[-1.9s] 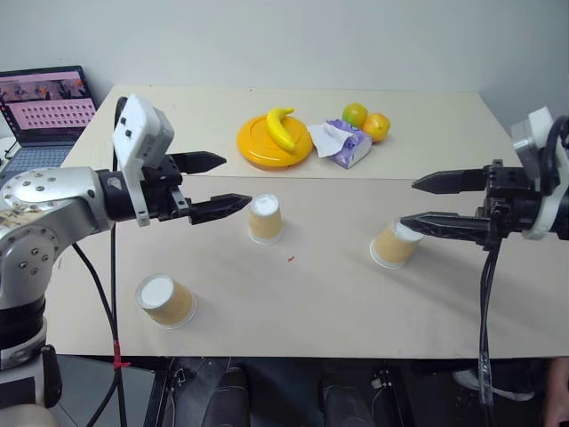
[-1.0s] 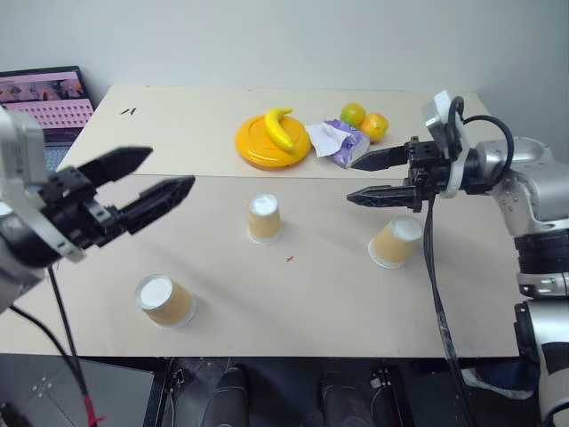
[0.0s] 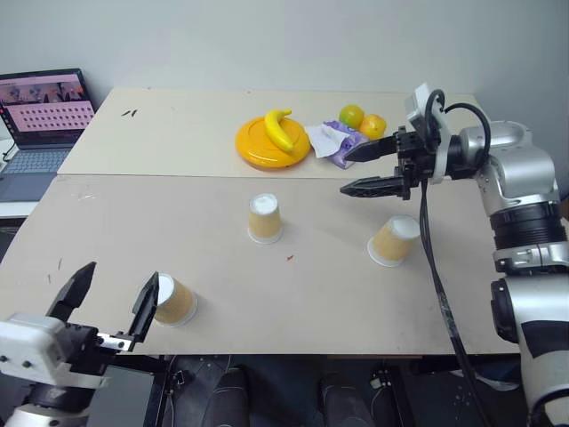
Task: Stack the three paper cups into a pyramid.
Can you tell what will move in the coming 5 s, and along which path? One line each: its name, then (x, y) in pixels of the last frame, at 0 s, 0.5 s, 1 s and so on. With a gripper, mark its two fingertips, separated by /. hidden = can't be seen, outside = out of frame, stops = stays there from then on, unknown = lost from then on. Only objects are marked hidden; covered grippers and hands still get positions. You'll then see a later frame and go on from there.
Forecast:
brown paper cup: (169, 300) (169, 300) (171, 299) (180, 295) (181, 294) (180, 289) (179, 286) (177, 285) (206, 270) (269, 262) (300, 262)
left gripper: (96, 262)/(157, 271) (111, 287)/(165, 290) (129, 285)/(175, 286) (149, 272)/(172, 272) (148, 271)/(174, 272) (147, 271)/(184, 273) (149, 277)/(193, 278) (156, 268)/(192, 267) (193, 248)/(226, 261) (271, 235)/(287, 261) (309, 236)/(318, 267)
right gripper: (343, 157)/(339, 189) (348, 157)/(344, 189) (350, 152)/(346, 186) (357, 149)/(353, 183) (360, 145)/(355, 181) (359, 147)/(354, 182) (360, 149)/(354, 183) (368, 151)/(361, 186) (373, 154)/(364, 188) (388, 177)/(373, 212) (398, 189)/(377, 226)

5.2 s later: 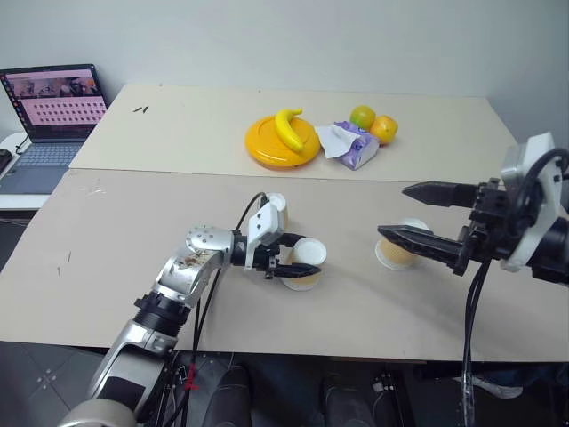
brown paper cup: (304, 264) (310, 266) (310, 266) (311, 266) (313, 266) (313, 266) (313, 266) (309, 266) (313, 266) (317, 267) (319, 268)
brown paper cup: (271, 218) (271, 218) (271, 218) (273, 218) (275, 217) (274, 217) (273, 218) (269, 217) (250, 253) (277, 256) (279, 259)
left gripper: (314, 240)/(322, 270) (324, 238)/(331, 274) (320, 211)/(332, 247) (249, 191)/(275, 217) (232, 213)/(261, 233) (253, 202)/(279, 221) (268, 197)/(287, 212) (264, 196)/(284, 212) (246, 230)/(264, 248) (273, 234)/(291, 254) (273, 236)/(296, 263)
right gripper: (401, 191)/(377, 229) (410, 185)/(383, 221) (406, 188)/(382, 222) (419, 204)/(403, 240) (416, 203)/(406, 240) (419, 197)/(407, 236) (423, 183)/(408, 222) (418, 182)/(404, 222) (404, 185)/(392, 220) (406, 183)/(395, 221) (408, 185)/(396, 221)

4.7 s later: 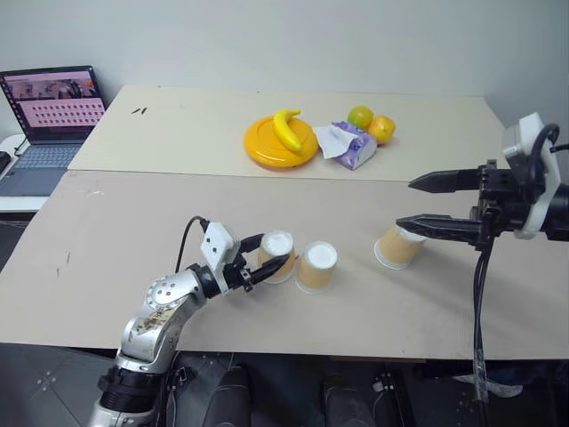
brown paper cup: (401, 244) (401, 244) (401, 244) (399, 243) (397, 242) (396, 241) (397, 232) (369, 206) (326, 202) (311, 216) (307, 221)
left gripper: (272, 234)/(290, 254) (274, 238)/(300, 270) (260, 197)/(286, 229) (253, 194)/(272, 231) (246, 191)/(257, 234) (241, 192)/(250, 238) (234, 199)/(241, 246) (231, 212)/(237, 259) (236, 214)/(243, 259) (247, 210)/(255, 255) (259, 202)/(266, 248)
right gripper: (407, 185)/(396, 222) (409, 184)/(397, 221) (413, 179)/(398, 214) (418, 197)/(401, 227) (424, 215)/(403, 239) (411, 218)/(392, 238) (407, 207)/(388, 228) (375, 177)/(359, 207) (331, 169)/(314, 202) (315, 184)/(296, 213) (310, 188)/(291, 217)

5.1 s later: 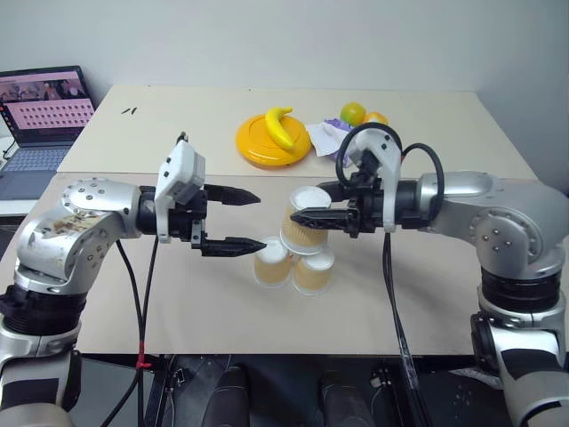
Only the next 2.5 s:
brown paper cup: (306, 221) (304, 213) (294, 221) (297, 231) (298, 237) (299, 238)
left gripper: (261, 200)/(268, 246) (263, 199)/(269, 244) (268, 197)/(272, 242) (269, 196)/(272, 241) stops
right gripper: (309, 188)/(290, 217) (308, 180)/(289, 209) (298, 186)/(278, 217) (301, 199)/(281, 228) (301, 205)/(280, 239) (300, 205)/(279, 243)

